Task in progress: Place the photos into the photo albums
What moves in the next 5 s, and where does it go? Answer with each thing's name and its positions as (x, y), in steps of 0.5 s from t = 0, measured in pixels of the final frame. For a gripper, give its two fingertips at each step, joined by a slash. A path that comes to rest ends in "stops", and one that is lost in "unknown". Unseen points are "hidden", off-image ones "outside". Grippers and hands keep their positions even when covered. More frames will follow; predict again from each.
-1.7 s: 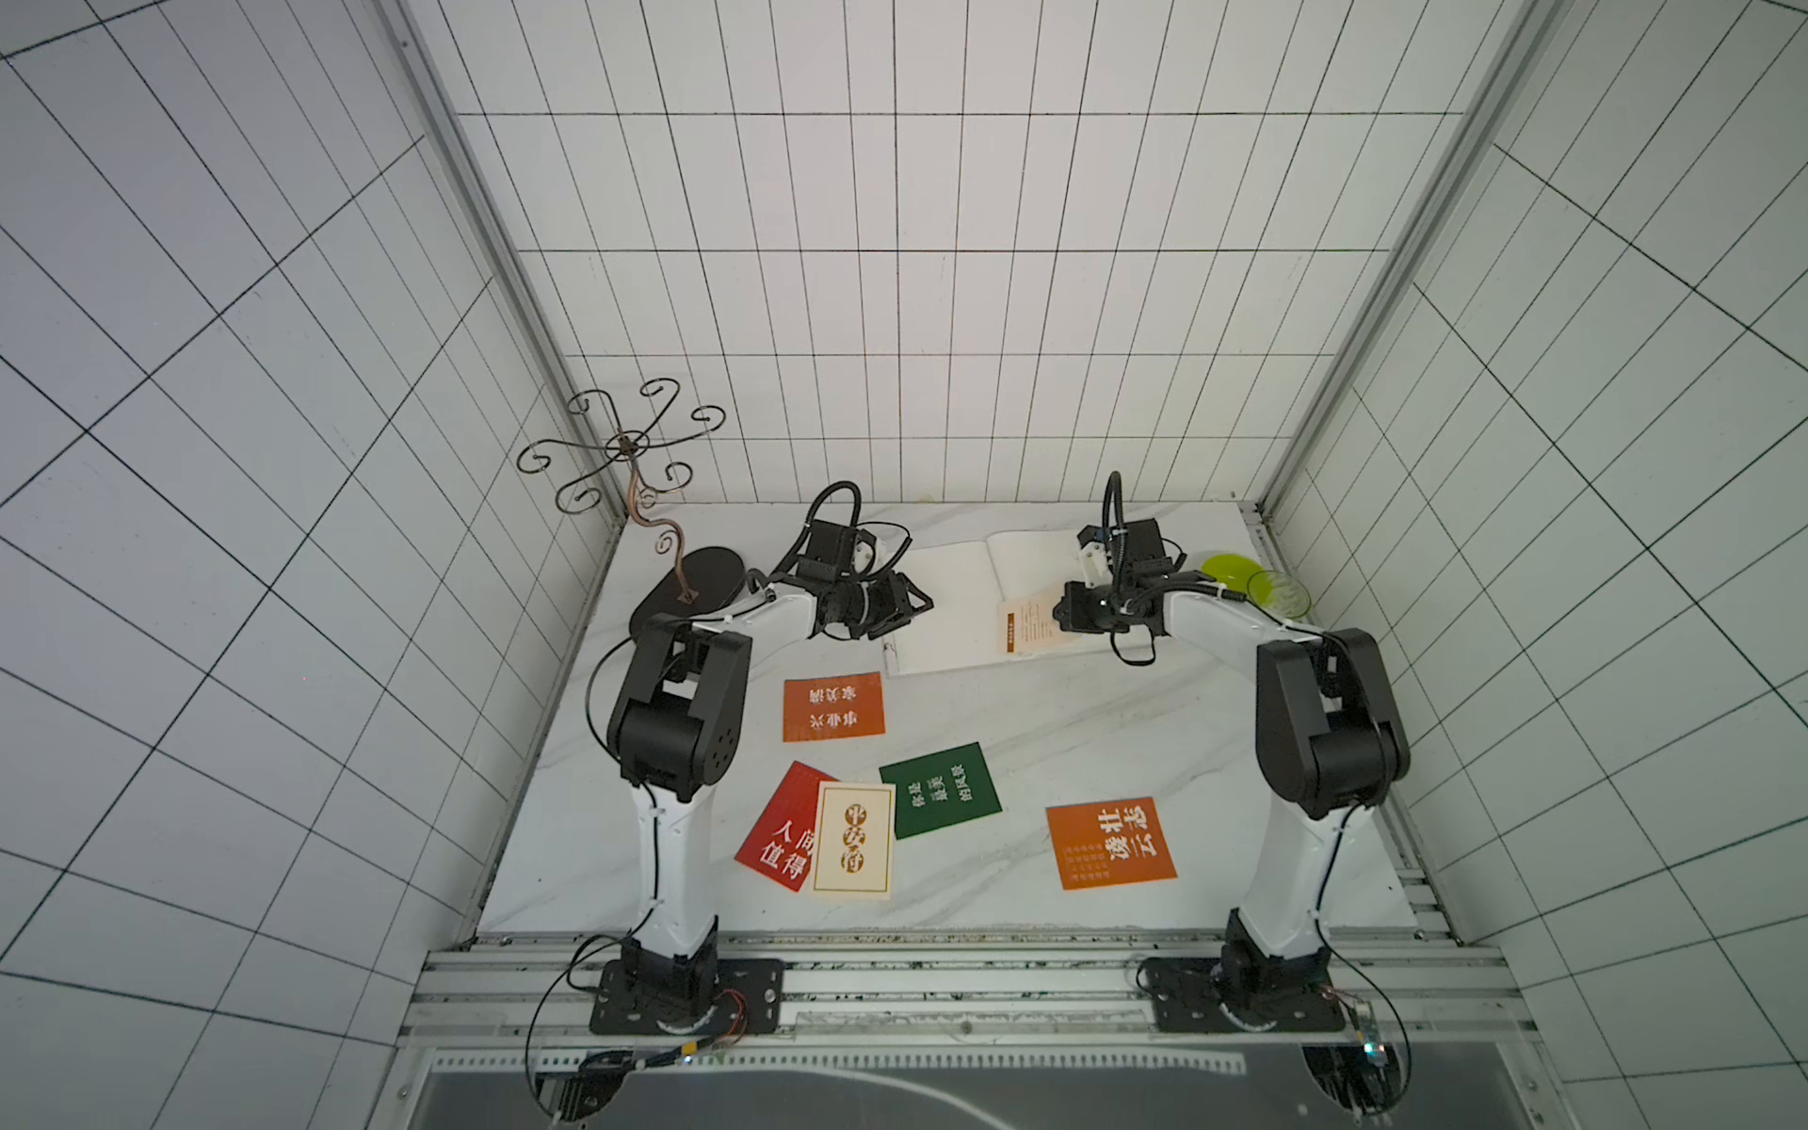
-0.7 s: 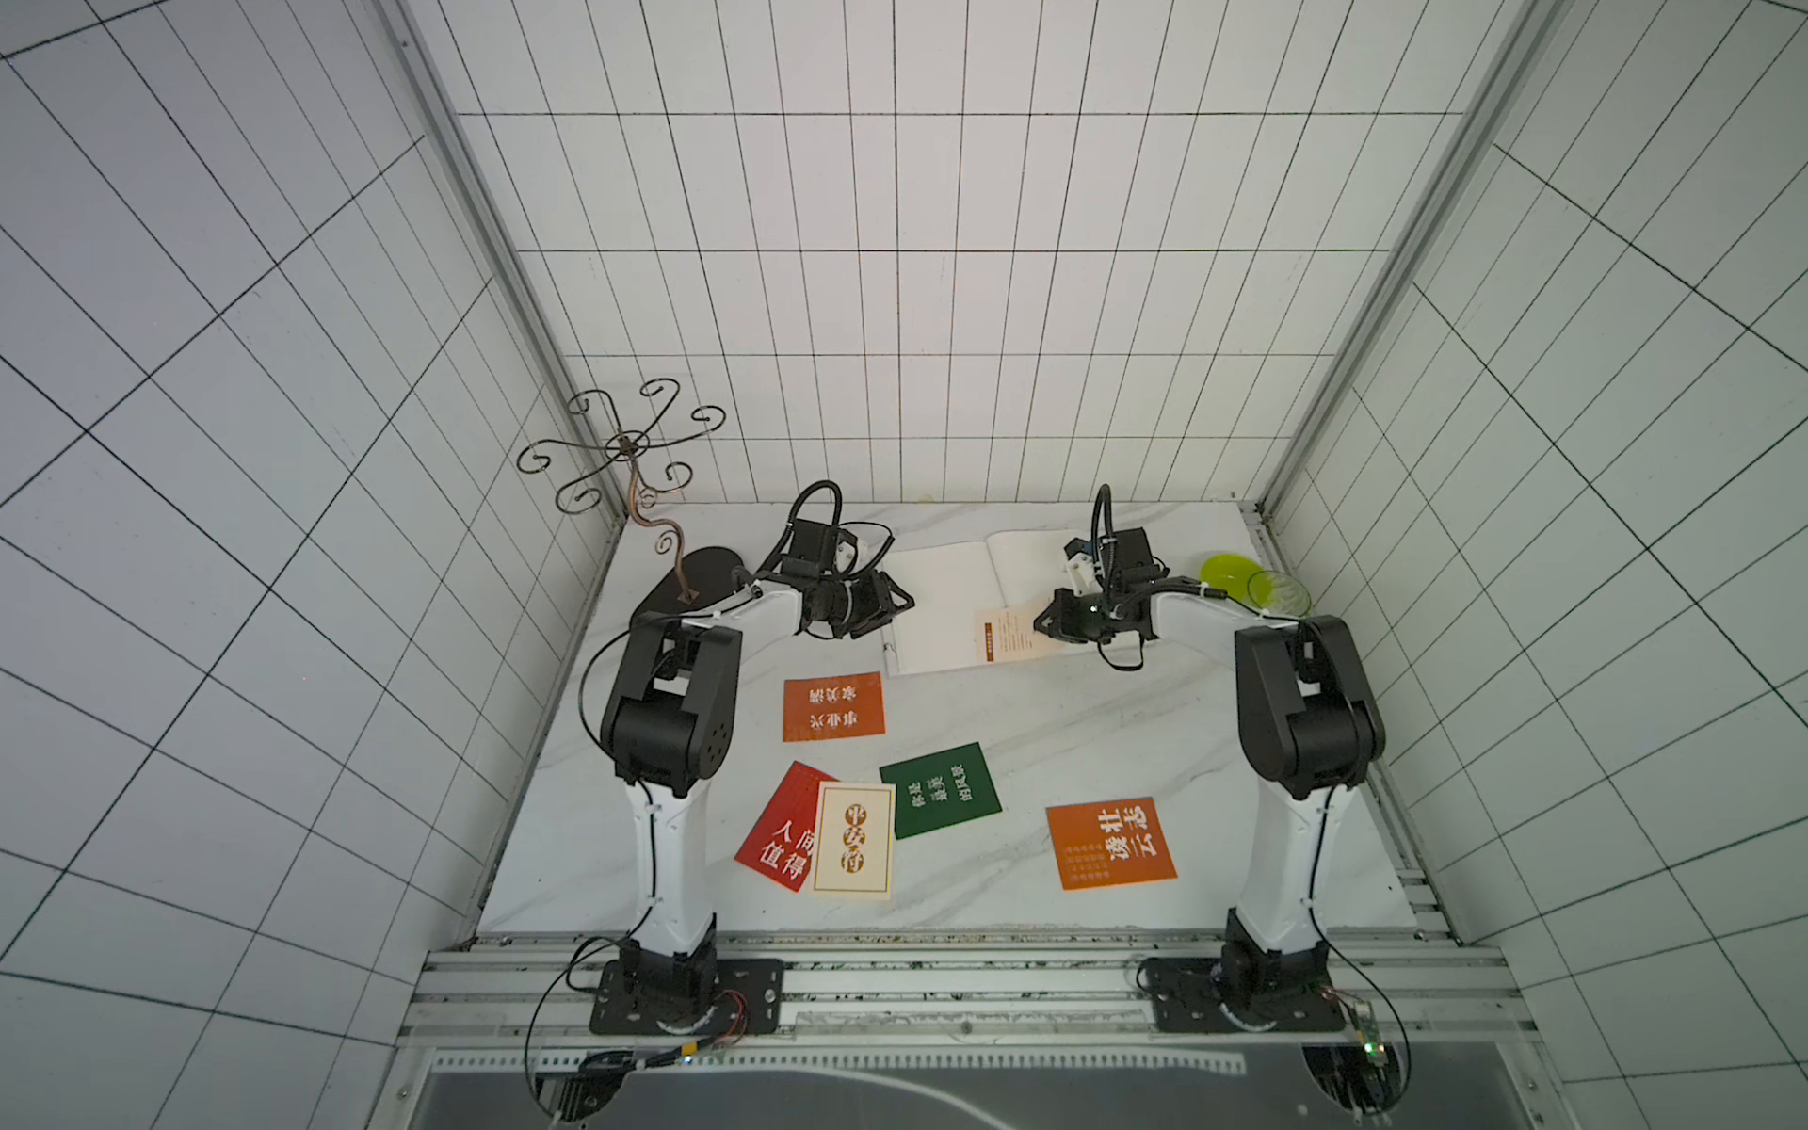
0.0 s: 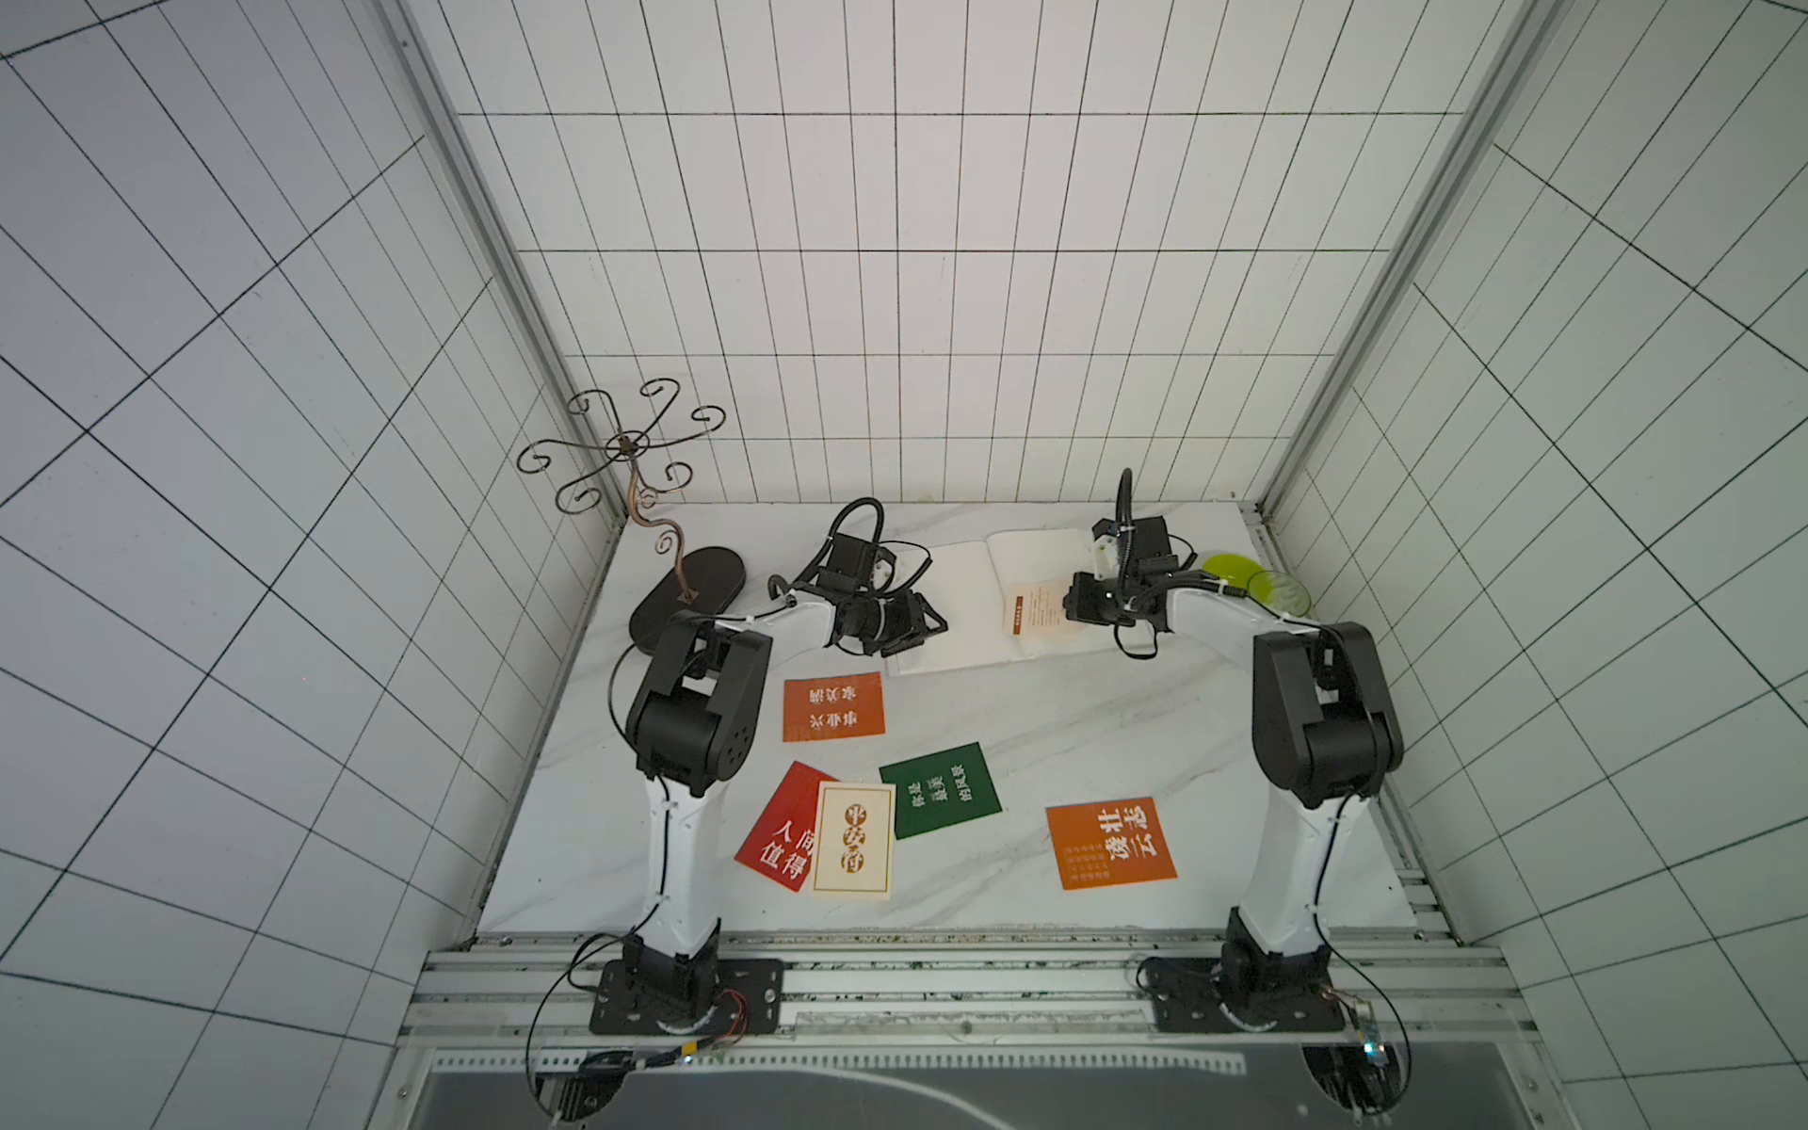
robot's right gripper: (1066, 603)/(1068, 603) (1073, 598)/(1075, 598) (1062, 597)/(1063, 597) (1063, 591)/(1065, 591) (1061, 591)/(1062, 591) (1053, 591)/(1055, 590) (1053, 591)/(1055, 590) (1045, 603)/(1046, 603) (1038, 612)/(1040, 612) (1041, 616)/(1042, 616) (1022, 620)/(1024, 620)

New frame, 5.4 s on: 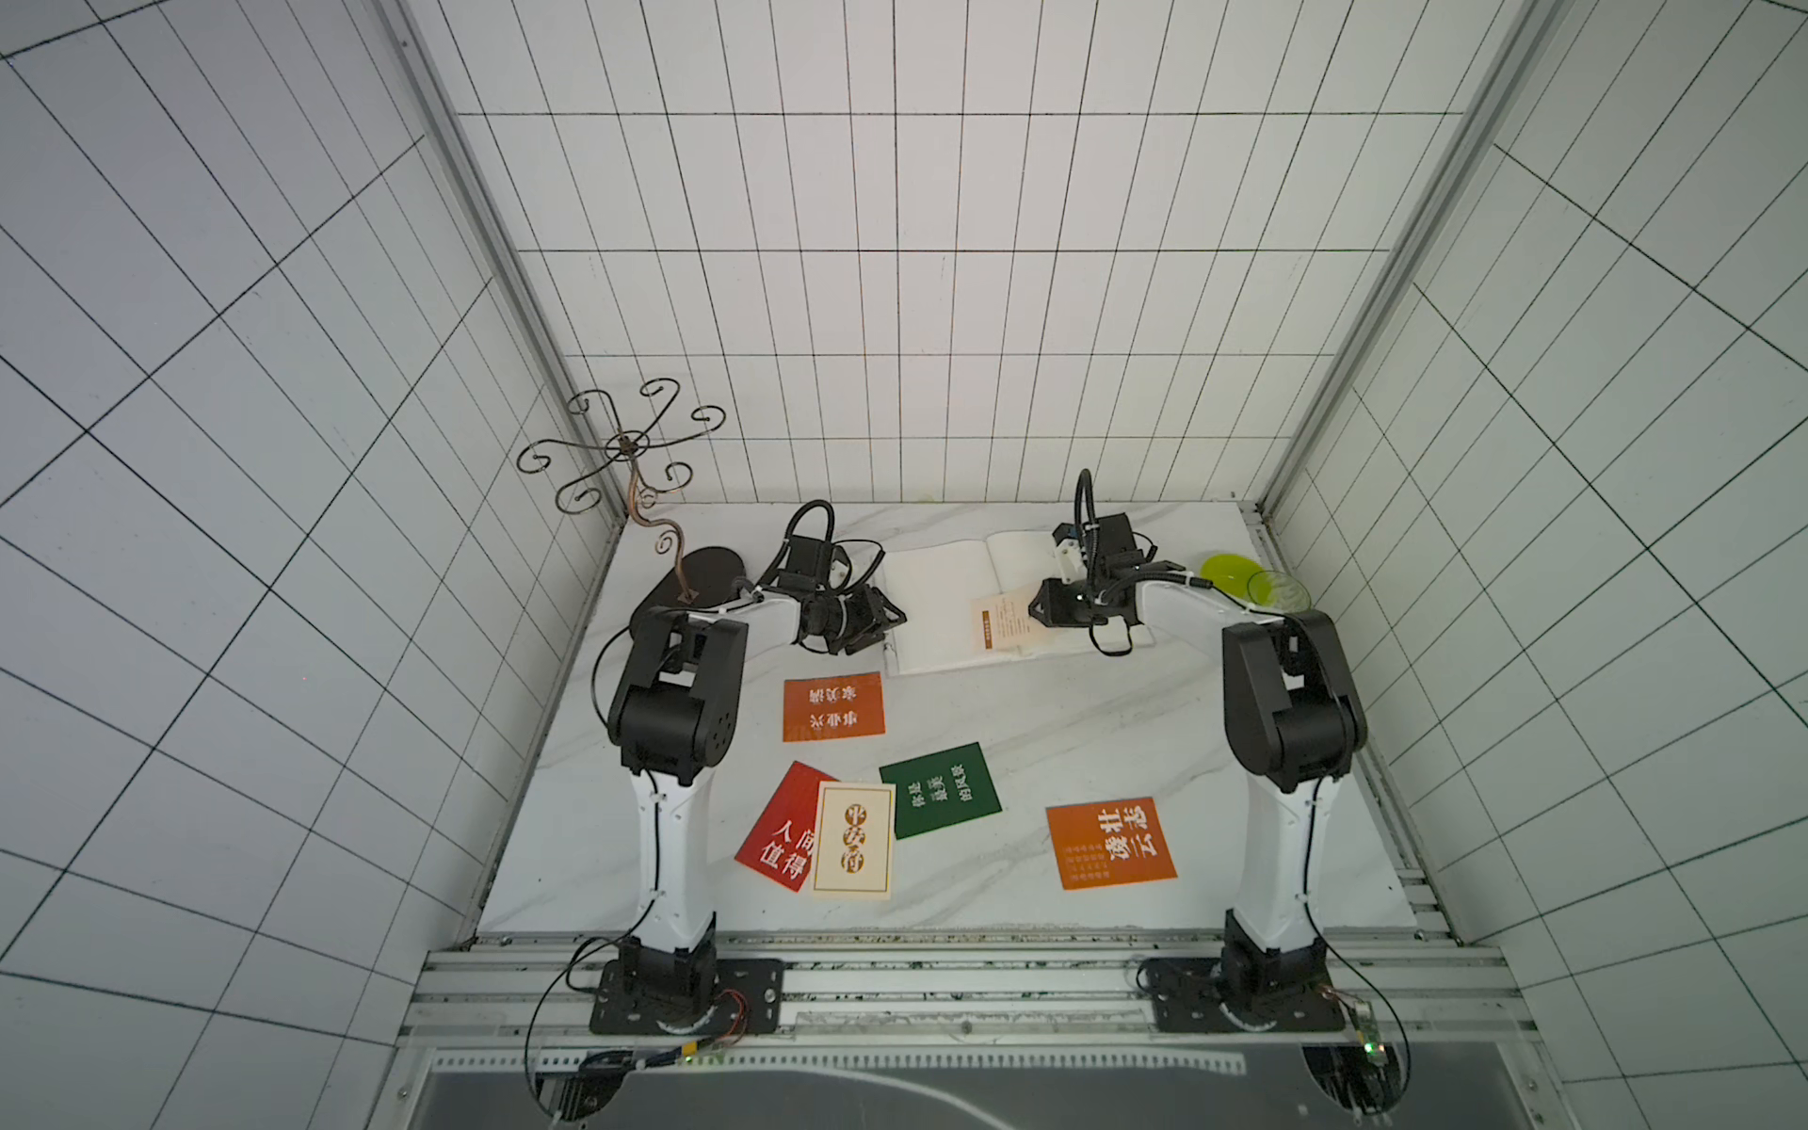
cream photo card with orange stripe: (1020, 621) (1016, 622) (1003, 624) (998, 625) (1009, 627) (1009, 627) (1009, 627) (1004, 629) (993, 633) (983, 636) (975, 638)
robot's right gripper: (1032, 610)/(1045, 610) (1025, 609)/(1033, 609) (1013, 617)/(1021, 617) (999, 613)/(1027, 614) (1009, 599)/(1056, 602) (1008, 577)/(1040, 580) (1042, 579)/(1068, 583) (1034, 600)/(1055, 604) (1014, 609)/(1032, 611) (998, 619)/(1017, 622) (994, 614)/(1019, 621)

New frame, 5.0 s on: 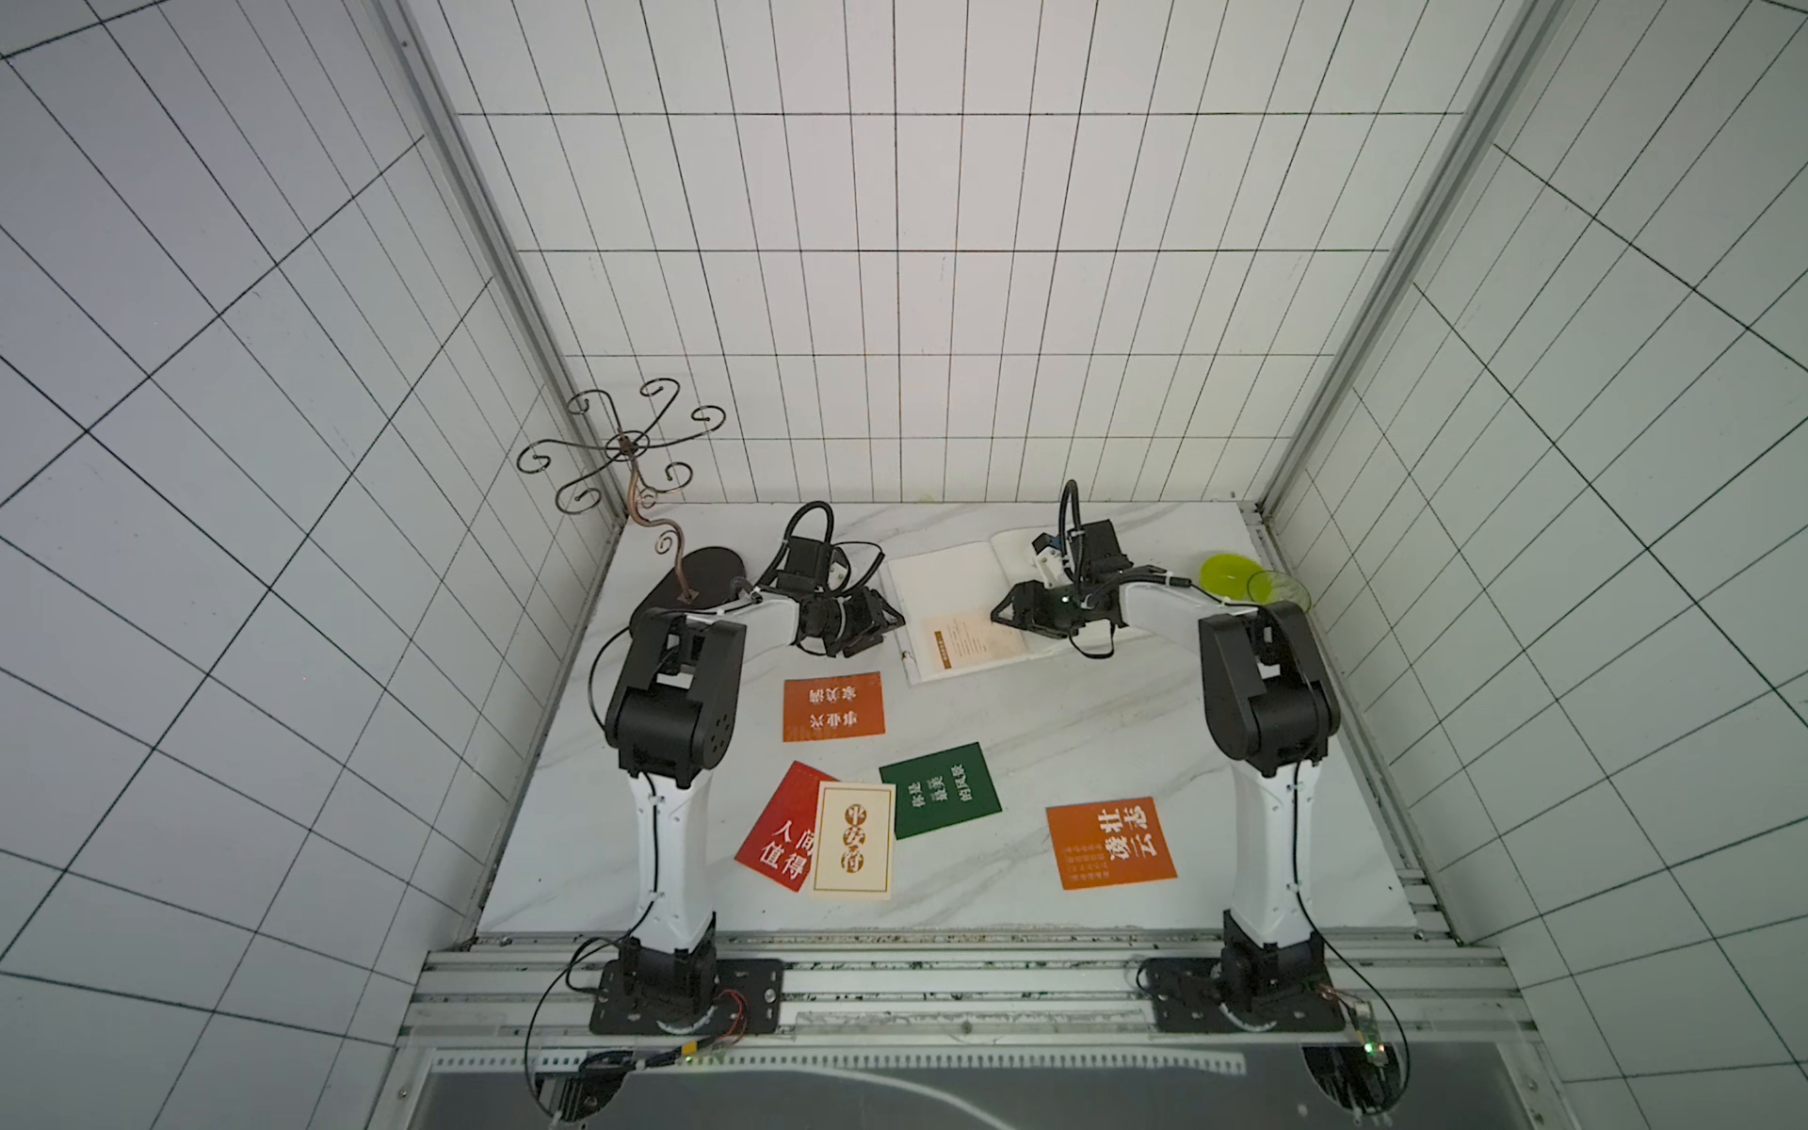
orange photo card with white characters: (833, 706) (833, 706) (833, 706) (833, 706) (833, 706) (832, 705) (827, 703) (822, 698) (824, 695) (847, 648) (905, 589)
robot's left gripper: (884, 636)/(904, 622) (865, 601)/(888, 589) (806, 685)/(832, 673) (802, 720)/(828, 707) (795, 731)/(819, 715) (796, 730)/(820, 714) (803, 730)/(826, 713) (804, 730)/(826, 713) (803, 729)/(825, 711) (781, 676)/(805, 660) (780, 601)/(806, 591)
robot's right gripper: (994, 615)/(1017, 622) (1017, 573)/(1049, 579) (936, 621)/(966, 620) (890, 682)/(923, 681) (875, 674)/(906, 675) (860, 684)/(889, 685) (848, 677)/(869, 680) (845, 671)/(857, 673) (850, 677)/(853, 677) (860, 645)/(861, 645) (941, 576)/(942, 576)

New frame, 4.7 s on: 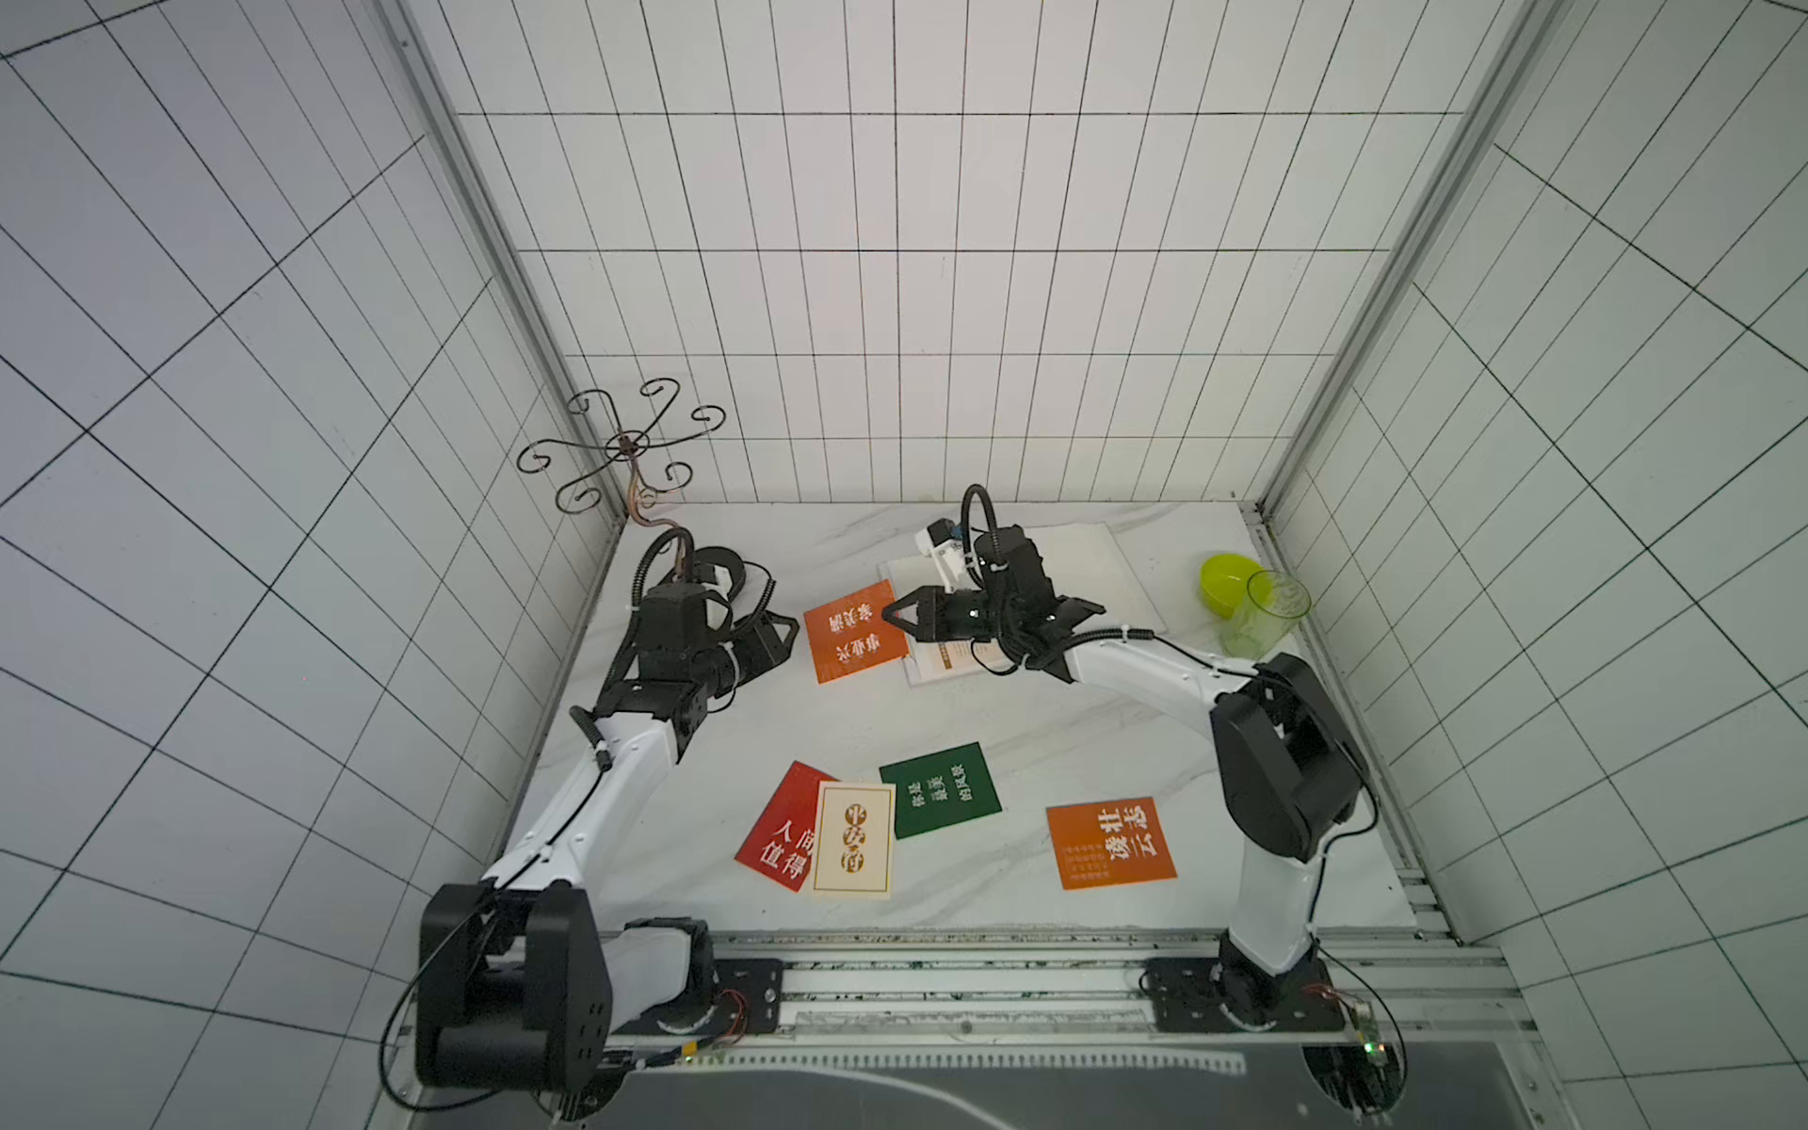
orange photo card with white characters: (856, 630) (938, 562) (938, 557) (935, 568) (960, 583) (963, 589) (988, 545) (1021, 514) (1046, 514) (1049, 531) (1041, 541)
robot's left gripper: (769, 641)/(795, 626) (822, 592)/(855, 591) (870, 568)/(892, 582) (908, 589)/(908, 590) (935, 606)/(935, 607) (927, 611)/(927, 612) (903, 569)/(924, 593) (888, 553)/(918, 553) (932, 537)/(960, 535) (955, 584)/(982, 582) (939, 599)/(965, 597)
robot's right gripper: (885, 613)/(886, 613) (973, 554)/(973, 554) (985, 546)/(986, 545) (984, 554)/(984, 553) (989, 573)/(989, 556) (982, 586)/(981, 581) (994, 555)/(995, 553) (1054, 544)/(1055, 544) (1061, 506)/(1063, 506) (1057, 534)/(1058, 535) (1050, 546)/(1051, 546)

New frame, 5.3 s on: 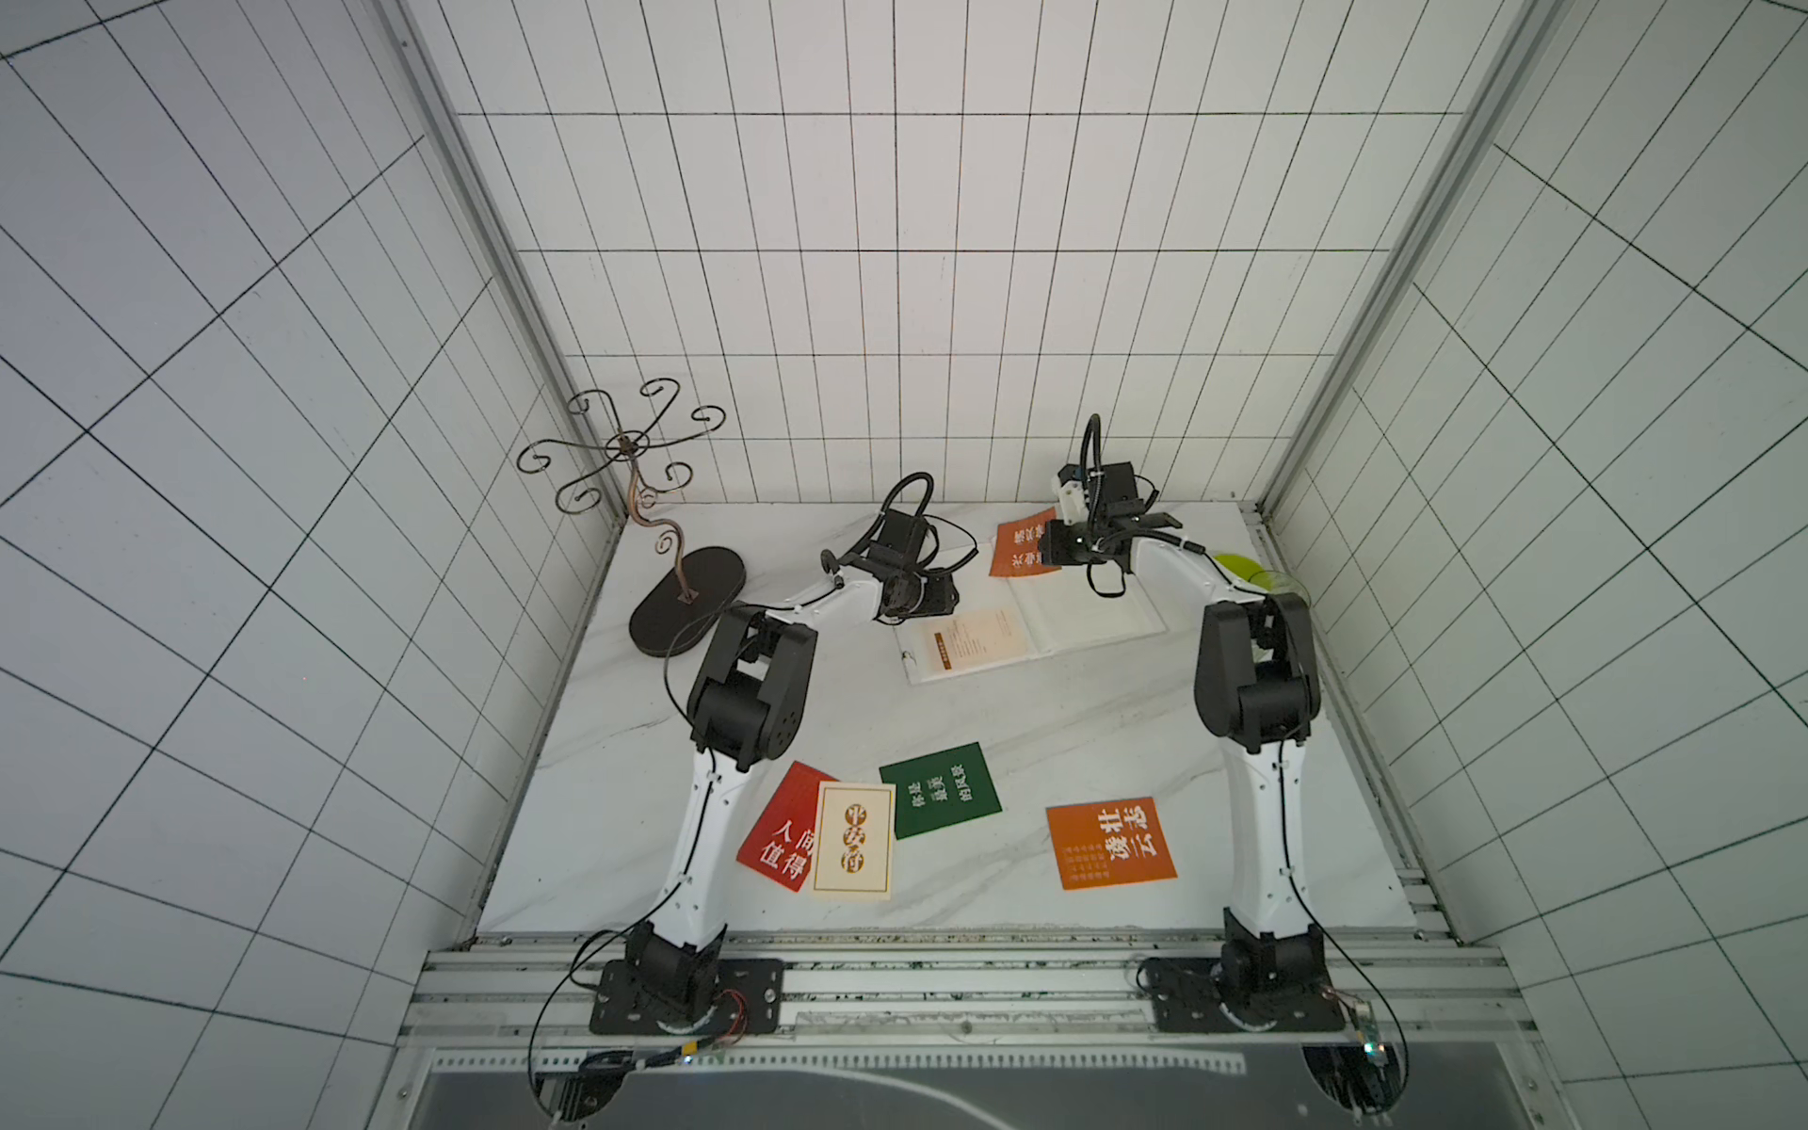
orange photo card with white characters: (1034, 542) (1045, 532) (1042, 534) (1039, 540) (1036, 549) (1024, 556) (1020, 560) (1017, 565) (1016, 565) (1012, 565) (999, 567)

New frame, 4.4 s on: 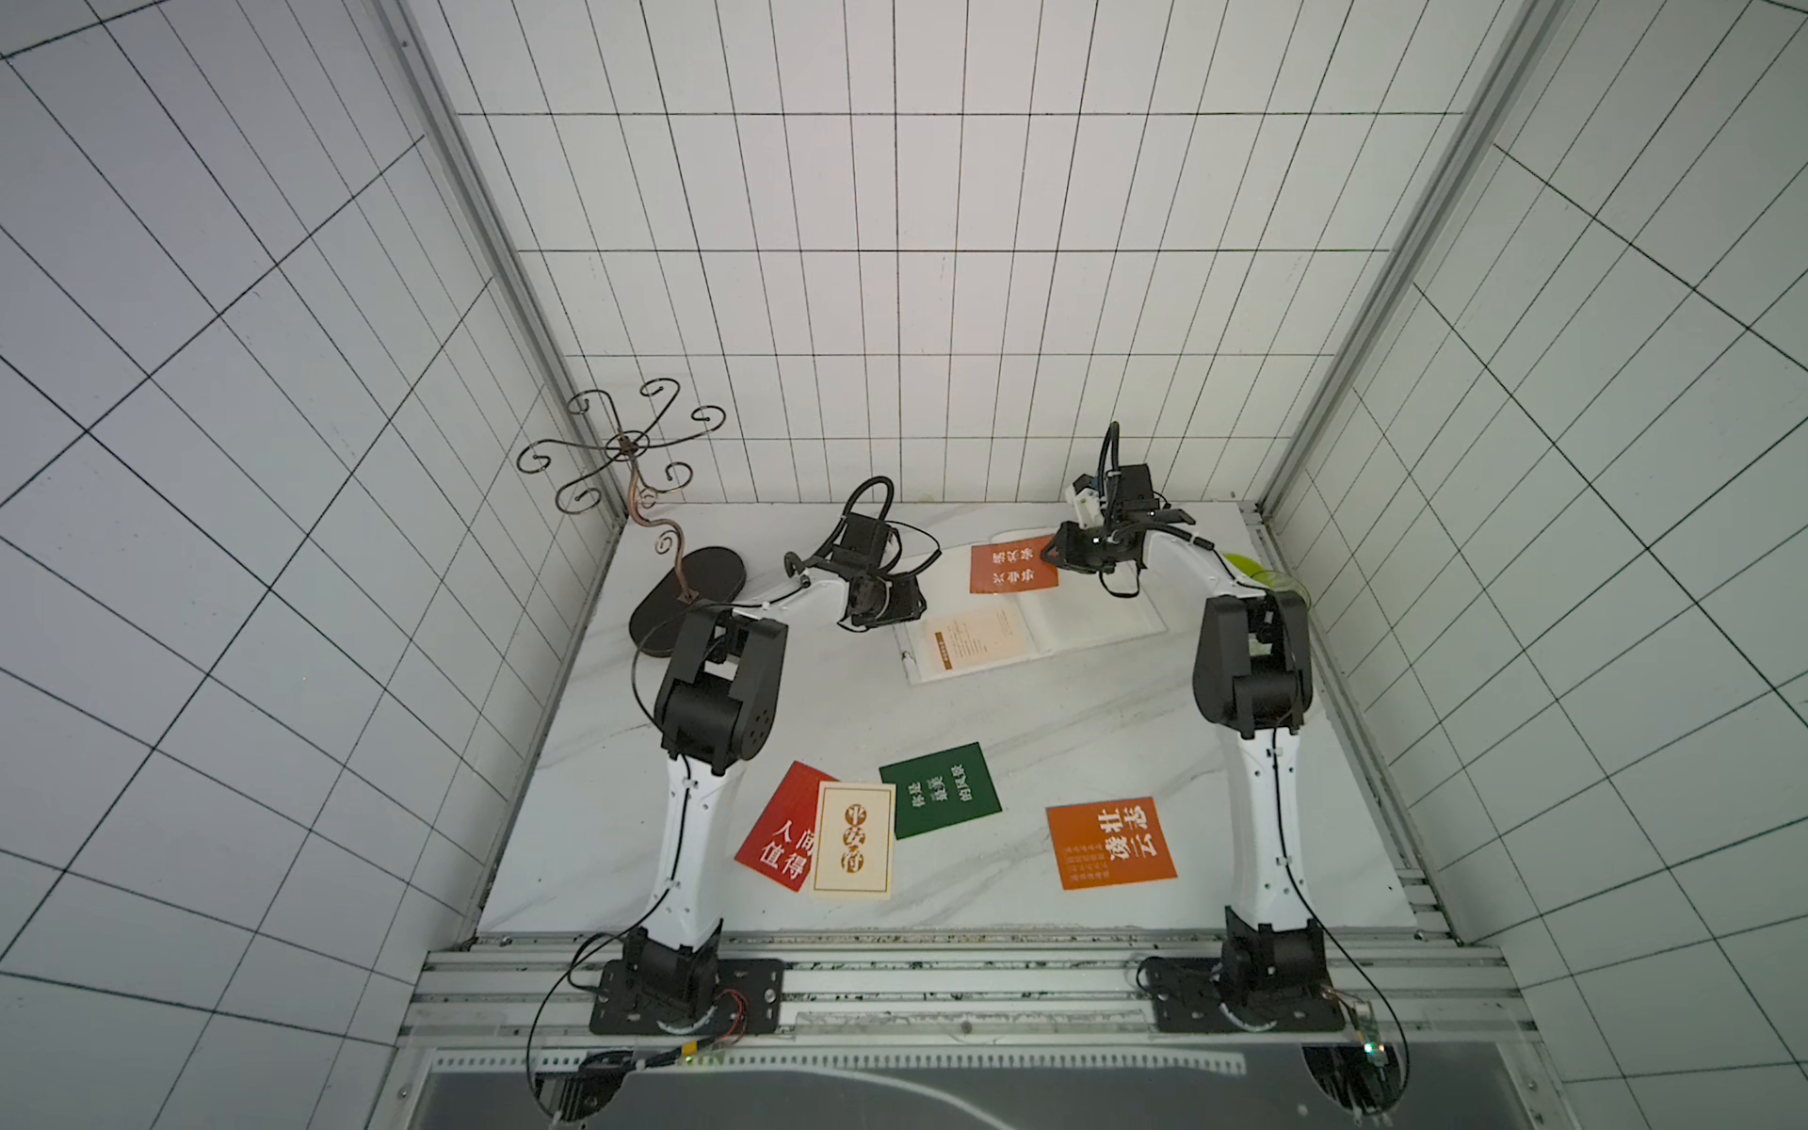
orange photo card with white characters: (1014, 565) (1002, 567) (990, 569) (977, 571) (963, 576) stops
robot's left gripper: (899, 612)/(924, 607) (899, 612)/(924, 607) (899, 612)/(924, 607) (899, 612)/(924, 607) (898, 612)/(923, 607) (898, 612)/(923, 607) (897, 613)/(922, 607) (883, 601)/(909, 594) (942, 596)/(971, 595) (968, 609)/(997, 611) (966, 612)/(996, 614)
robot's right gripper: (1043, 554)/(1053, 556) (1032, 548)/(1043, 550) (1013, 551)/(1028, 554) (992, 552)/(1007, 555) (979, 558)/(994, 561) (971, 557)/(985, 562) (969, 558)/(985, 564) (1001, 521)/(1030, 528) (1072, 559)/(1117, 567) (1088, 604)/(1135, 611) (1086, 618)/(1133, 623)

